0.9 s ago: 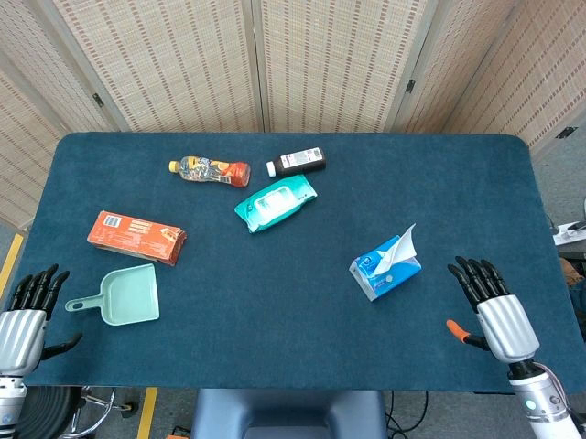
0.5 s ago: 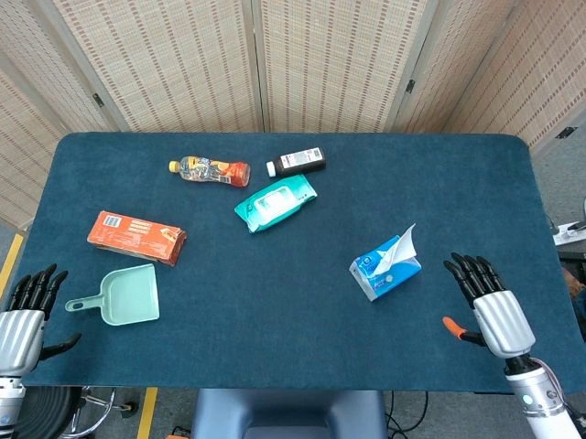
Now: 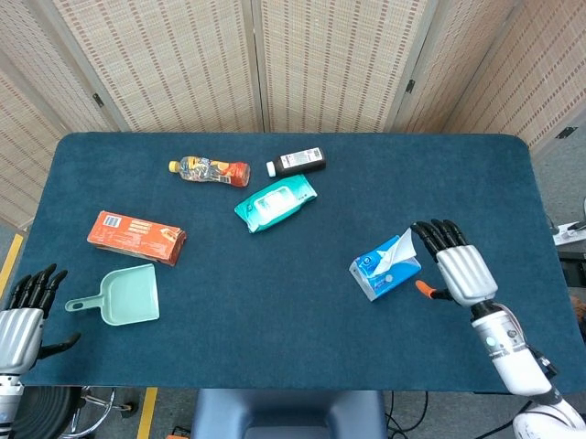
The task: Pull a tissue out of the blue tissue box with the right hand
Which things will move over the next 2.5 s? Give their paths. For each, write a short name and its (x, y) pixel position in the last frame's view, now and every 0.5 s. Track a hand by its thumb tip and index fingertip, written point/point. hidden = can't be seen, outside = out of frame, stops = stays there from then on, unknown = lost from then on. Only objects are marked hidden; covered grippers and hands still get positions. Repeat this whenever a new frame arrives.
white tissue: (397, 251) (393, 255) (397, 268) (401, 275) (408, 308) (406, 316)
right robot hand: (418, 284)/(412, 226) (384, 273)/(375, 240) (401, 273)/(405, 271) (408, 285)/(411, 280) (424, 327)/(429, 319) (419, 331)/(421, 323)

